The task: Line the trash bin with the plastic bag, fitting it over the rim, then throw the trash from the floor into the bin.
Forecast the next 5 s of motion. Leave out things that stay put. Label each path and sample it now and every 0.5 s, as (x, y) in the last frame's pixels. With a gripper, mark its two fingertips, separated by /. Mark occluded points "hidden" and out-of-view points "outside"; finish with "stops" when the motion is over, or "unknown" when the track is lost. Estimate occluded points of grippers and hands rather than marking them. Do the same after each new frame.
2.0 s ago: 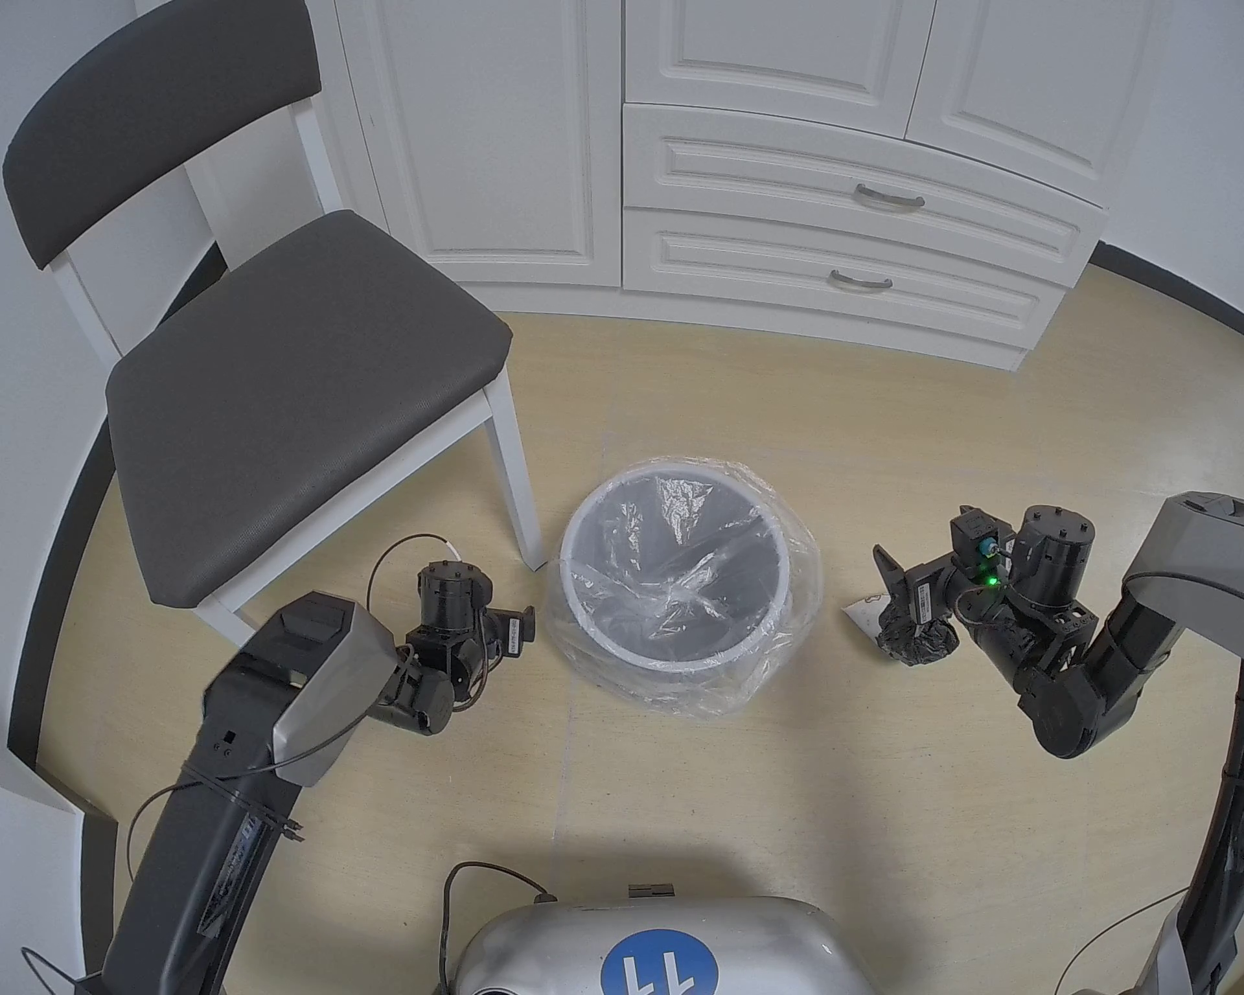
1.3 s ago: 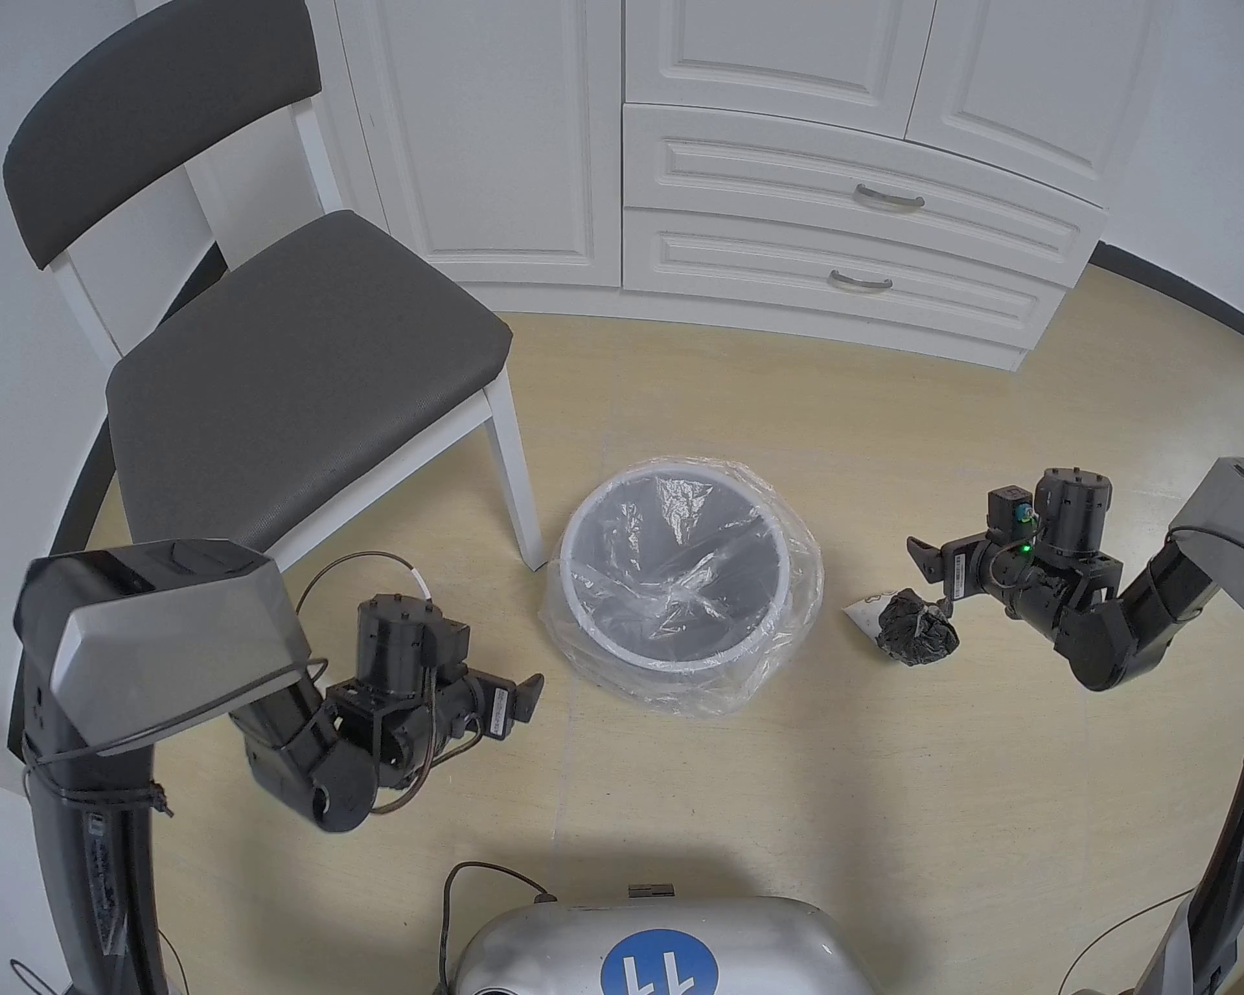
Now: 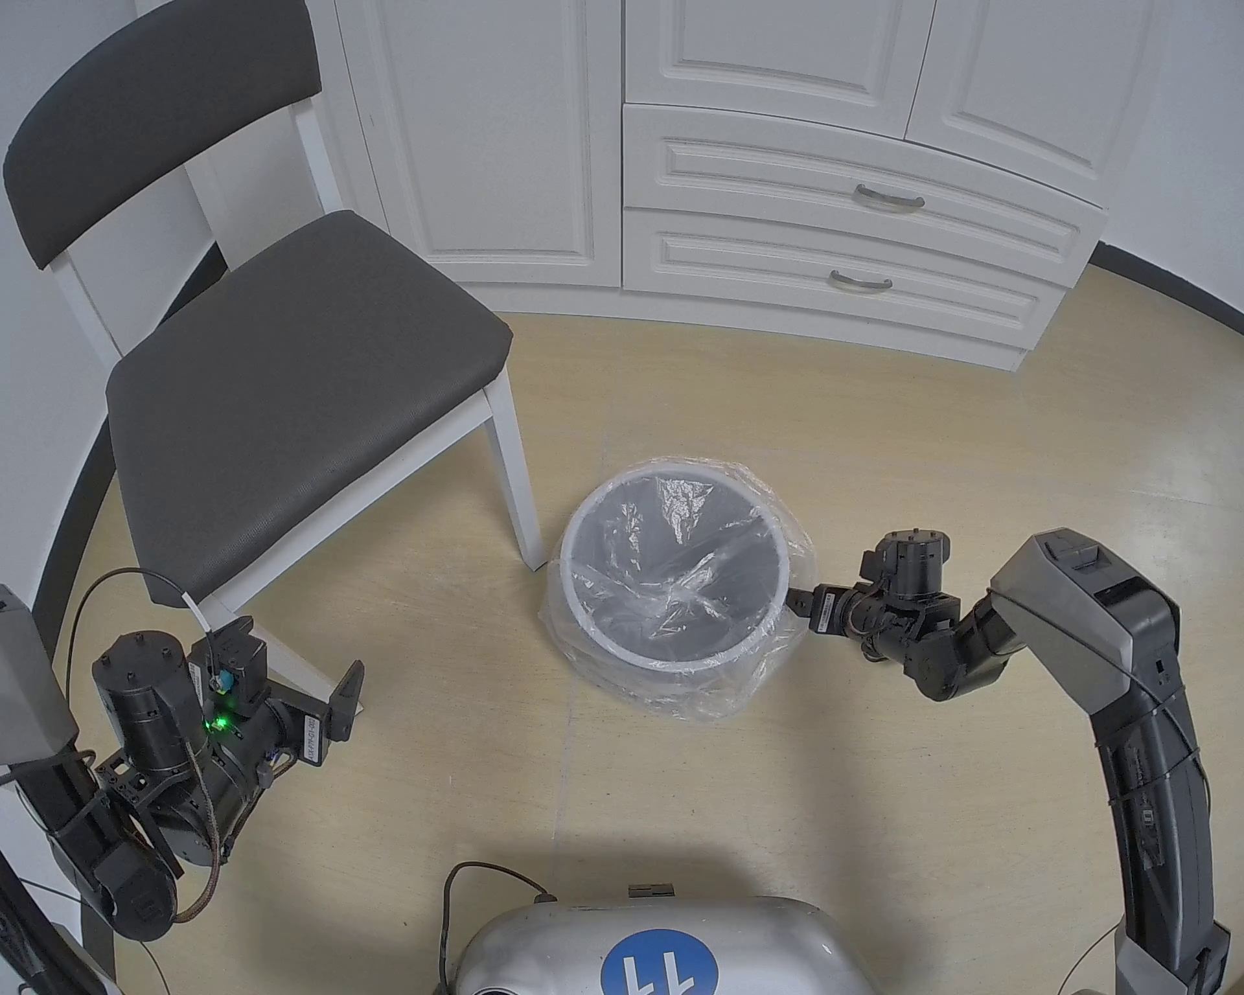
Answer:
robot's left gripper: (252, 627)/(357, 669) (251, 616)/(357, 658) (252, 627)/(361, 669) (298, 645)/(406, 688) (336, 615)/(442, 645) (293, 554)/(402, 579) (256, 507)/(368, 527) (254, 508)/(366, 529) (252, 507)/(364, 528) (251, 506)/(363, 528) (244, 500)/(358, 525)
robot's right gripper: (785, 593)/(848, 599) (778, 650)/(841, 655) (786, 639)/(852, 639) (850, 614)/(925, 583) (899, 585)/(985, 556) (926, 551)/(1005, 553) (888, 537)/(960, 571) (903, 587)/(970, 612) (898, 597)/(957, 626) (896, 606)/(949, 635) (889, 618)/(940, 650)

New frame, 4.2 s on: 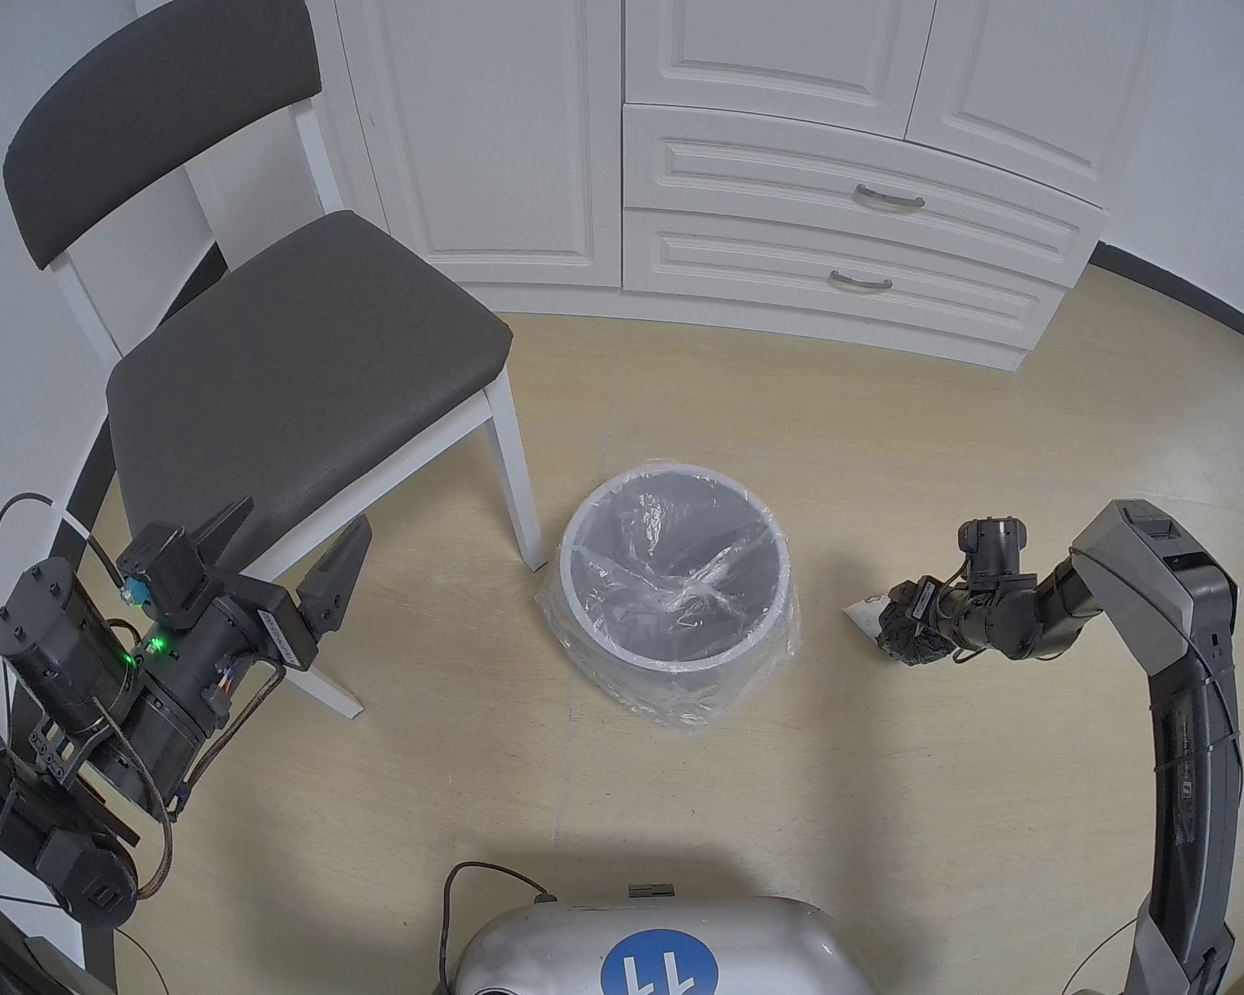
crumpled black plastic: (915, 628) (912, 637) (908, 645) (906, 645) (912, 649) (949, 663) (916, 592) (884, 522) (826, 482) (711, 540) (651, 573)
white printed wrapper: (882, 618) (884, 620) (886, 620) (886, 620) (904, 622) (939, 637) (893, 548) (848, 458) (786, 424) (671, 501) (626, 533)
robot's left gripper: (251, 506)/(363, 527) (249, 504)/(363, 529) (243, 500)/(357, 524) (240, 502)/(354, 526) (283, 522)/(405, 564) (284, 536)/(408, 584) (267, 525)/(390, 572) (235, 503)/(358, 547) (193, 472)/(320, 523) (165, 454)/(290, 502) (153, 443)/(277, 488)
robot's right gripper: (896, 595)/(952, 625) (893, 615)/(946, 644) (887, 619)/(937, 652) (888, 617)/(936, 652) (911, 636)/(916, 639) (948, 651)/(953, 654) (970, 618)/(977, 620) (881, 485)/(889, 487) (819, 414)/(828, 420) (713, 521)/(722, 528) (657, 554)/(665, 560)

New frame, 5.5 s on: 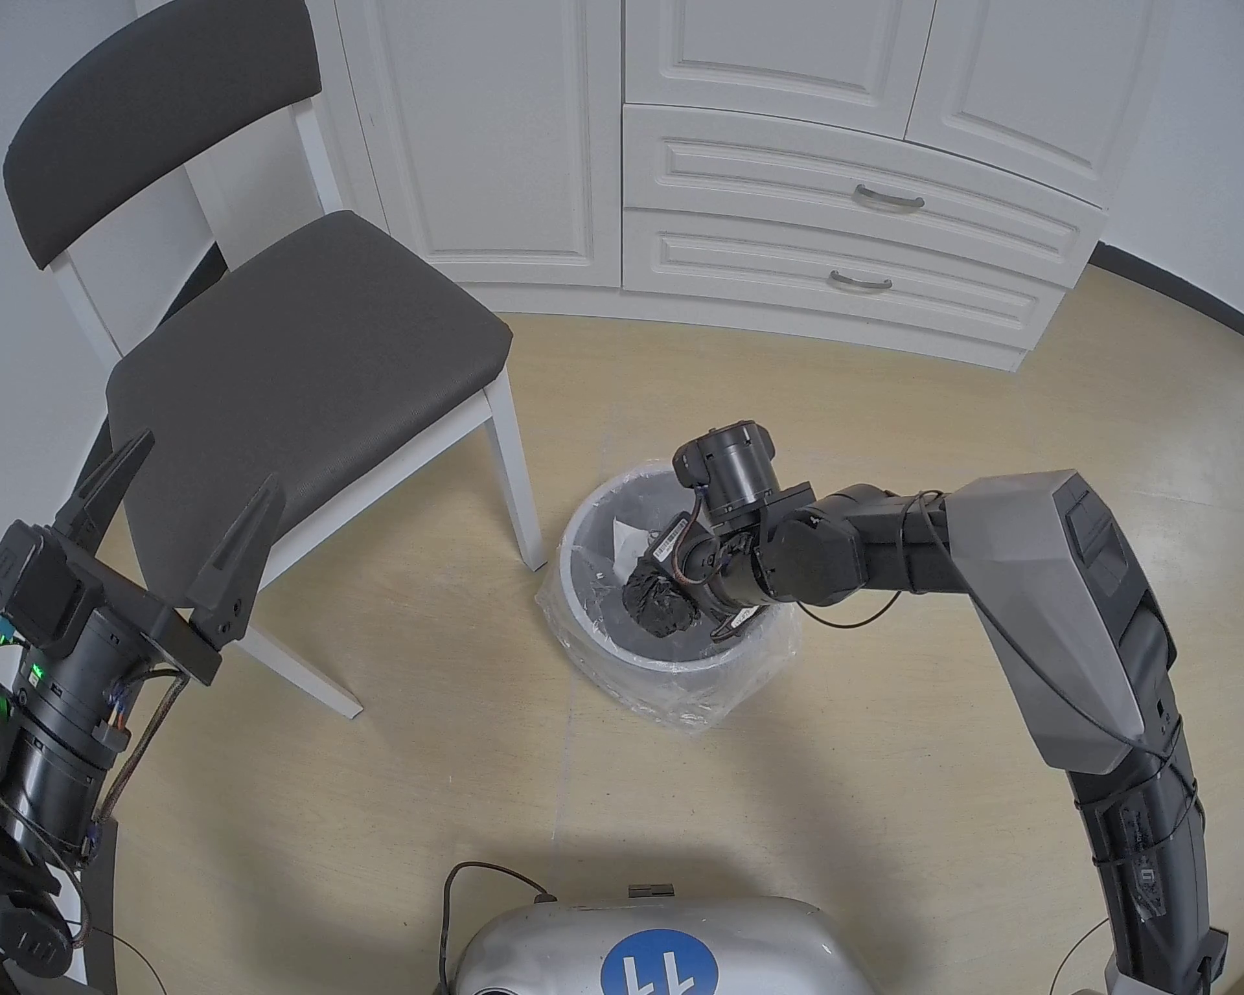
crumpled black plastic: (661, 597) (667, 591) (673, 585) (681, 598) (687, 602) (668, 613) (656, 609) (673, 617) (670, 625) (670, 612) (677, 593)
white printed wrapper: (643, 554) (653, 547) (663, 540) (666, 556) (669, 562) (653, 571) (643, 566) (658, 575) (654, 584) (647, 574) (641, 560)
robot's right gripper: (669, 578)/(676, 584) (626, 583)/(633, 590) (686, 565)/(692, 571) (715, 608)/(722, 613) (692, 576)/(700, 582) (672, 596)/(679, 601) (667, 593)/(673, 598) (689, 586)/(697, 590) (677, 605)/(684, 609) (653, 563)/(717, 602) (657, 521)/(731, 573)

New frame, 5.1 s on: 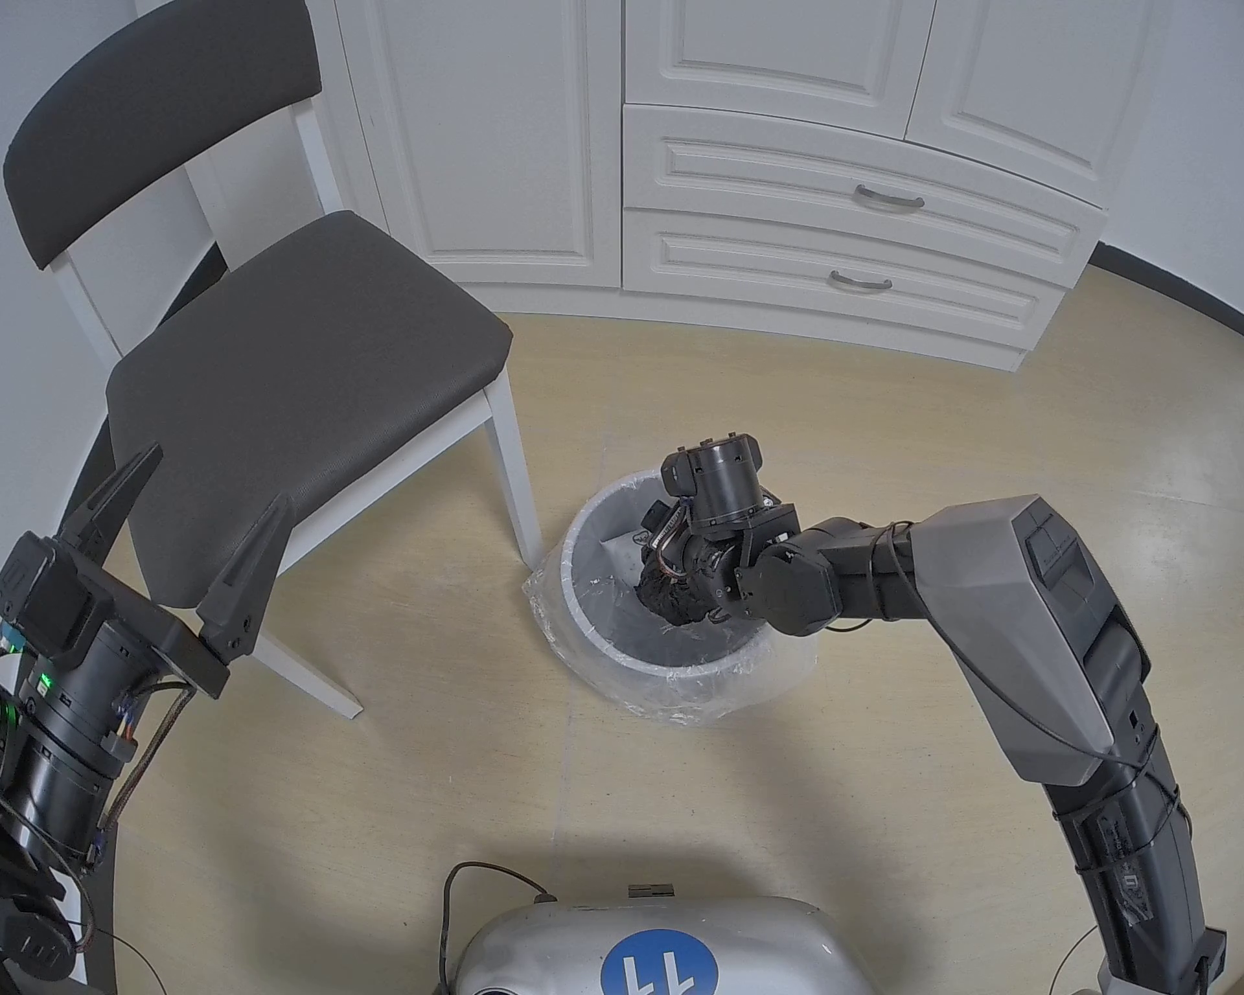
crumpled black plastic: (678, 589) (692, 612) stops
robot's left gripper: (160, 455)/(285, 504) (160, 455)/(285, 504) (167, 460)/(293, 510) (172, 472)/(298, 514) (123, 454)/(239, 470) (42, 464)/(148, 471) outside/(54, 568) outside outside outside outside/(53, 809)
robot's right gripper: (655, 517)/(730, 569) (647, 495)/(728, 545) (679, 493)/(774, 533) (779, 482)/(879, 481) (995, 459)/(1086, 443) (1129, 505)/(1211, 487) outside outside outside outside outside

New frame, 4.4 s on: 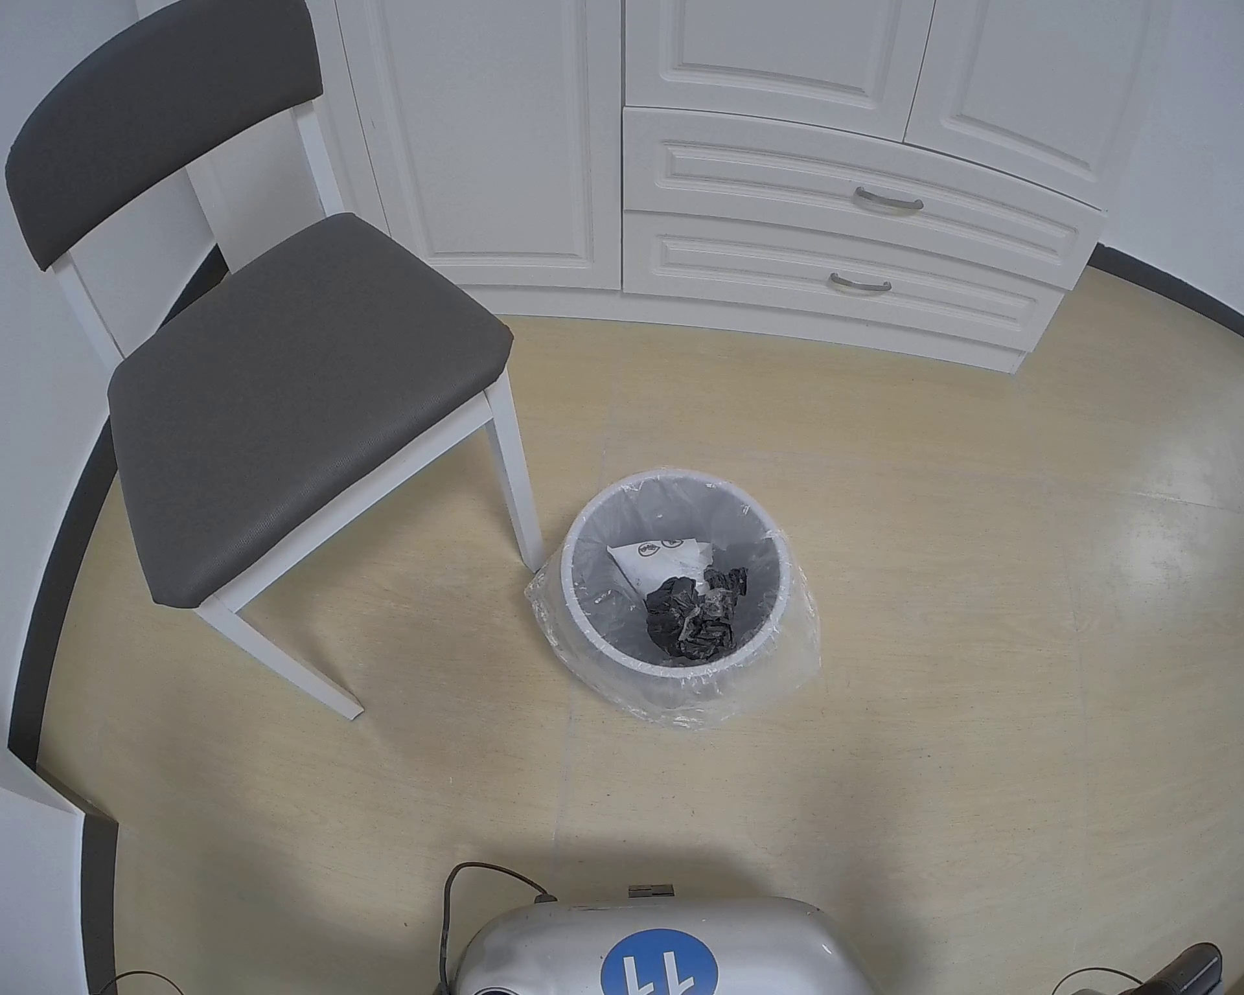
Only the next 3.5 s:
robot's left gripper: outside outside/(9, 780) (31, 813)/(127, 865) (30, 823)/(110, 851) (26, 820)/(109, 851) (31, 821)/(116, 856) (34, 821)/(121, 859) (55, 834)/(145, 880)
robot's right gripper: outside outside outside outside (1206, 800)/outside (1189, 814)/outside (1155, 851)/(1222, 808) (1160, 845)/(1226, 802)

